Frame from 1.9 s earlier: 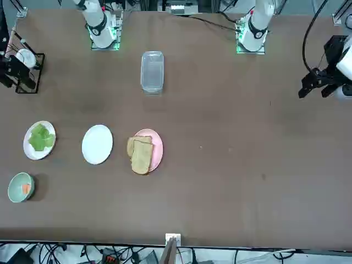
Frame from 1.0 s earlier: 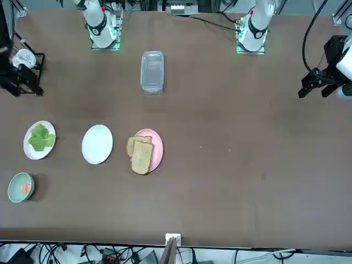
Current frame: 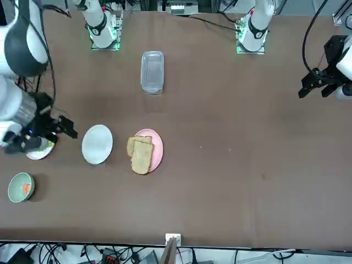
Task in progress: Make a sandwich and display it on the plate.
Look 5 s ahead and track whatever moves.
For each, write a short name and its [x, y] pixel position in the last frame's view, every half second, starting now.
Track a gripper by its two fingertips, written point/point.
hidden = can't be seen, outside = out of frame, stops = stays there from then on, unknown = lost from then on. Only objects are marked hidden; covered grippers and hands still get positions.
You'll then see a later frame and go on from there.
left gripper: [76, 137]/[57, 141] [101, 150]/[85, 157] [114, 168]/[100, 175] [121, 172]/[107, 179] [127, 176]/[114, 183] [131, 173]/[118, 182] [137, 168]/[126, 178] [140, 166]/[129, 176] [141, 165]/[131, 175] [143, 165]/[133, 174] [142, 166]/[135, 173]

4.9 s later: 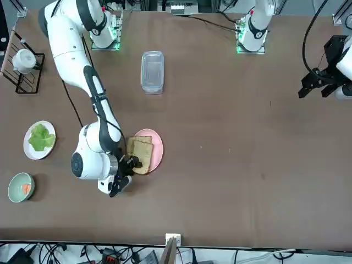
large bread slice: [142, 157] [142, 157] [142, 158] [143, 157] [139, 159] [125, 158] [103, 154] [93, 152] [87, 148] [86, 145] [88, 144]
left gripper: [142, 166]/[134, 173] [141, 167]/[136, 172] [140, 168]/[138, 171] [141, 166]/[139, 168] [133, 168]/[132, 170] [117, 166]/[115, 168] [94, 160]/[92, 162] [84, 155]/[82, 157] [78, 150]/[77, 152] [76, 147]/[75, 149] [79, 145]/[78, 147]

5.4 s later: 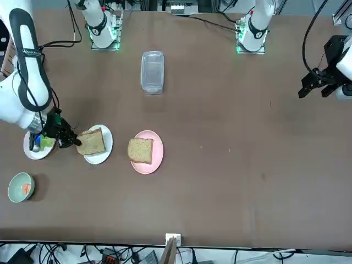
large bread slice: [91, 142] [91, 145] [91, 145] [93, 146] [94, 147] [95, 146] [97, 145] stops
left gripper: [81, 143]/[80, 145] [82, 145]/[81, 147] [83, 145]/[82, 148] [84, 146]/[82, 148] [84, 147]/[83, 149] [83, 145]/[83, 150] [80, 141]/[81, 151] [73, 136]/[75, 151] [52, 134]/[56, 147] [41, 139]/[49, 148] [43, 146]/[47, 154]

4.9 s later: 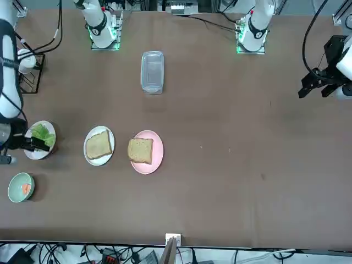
green bowl: [21, 188] [21, 188] [21, 188] [21, 188] [21, 188] [25, 186] [28, 185] [31, 184] [53, 174] [76, 164] [91, 152]
orange-pink ham pieces: [26, 189] [26, 189] [26, 189] [26, 189] [26, 189] [29, 187] [31, 185] [34, 183] hidden hidden hidden
left gripper: [45, 142]/[49, 150] [39, 158]/[41, 167] [37, 164]/[40, 175] [37, 167]/[40, 180] [36, 174]/[37, 182] [39, 174]/[40, 180] [43, 175]/[44, 179] [46, 175]/[47, 178] [65, 169]/[66, 171] [85, 163]/[85, 165] [98, 153]/[98, 155]

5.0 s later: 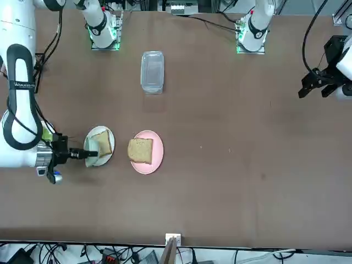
green bowl: [91, 152] [96, 141] [96, 139] [96, 139] [95, 141] [96, 143] [94, 142] [94, 140] [93, 138] [93, 138] [84, 142]
left gripper: [98, 153]/[98, 155] [100, 141]/[100, 143] [98, 138]/[98, 140] [96, 137]/[96, 139] [93, 137]/[93, 140] [94, 137]/[94, 139] [92, 135]/[92, 137] [91, 132]/[91, 134] [90, 129]/[90, 131] [90, 129]/[90, 131] [81, 133]/[81, 135]

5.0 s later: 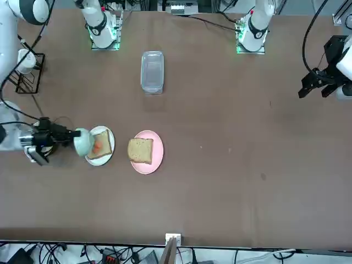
green bowl: [84, 142] [60, 158] [40, 173] [21, 180] [19, 186] [28, 182] stops
left gripper: [81, 133]/[81, 135] [62, 147]/[62, 150] [50, 162]/[49, 164] [36, 170]/[35, 172] [36, 178]/[34, 179] [44, 176]/[41, 177] [44, 175]/[34, 179] [35, 167]/[17, 174] [35, 145]/[19, 151] [44, 133]/[30, 137] [48, 131]/[34, 134]

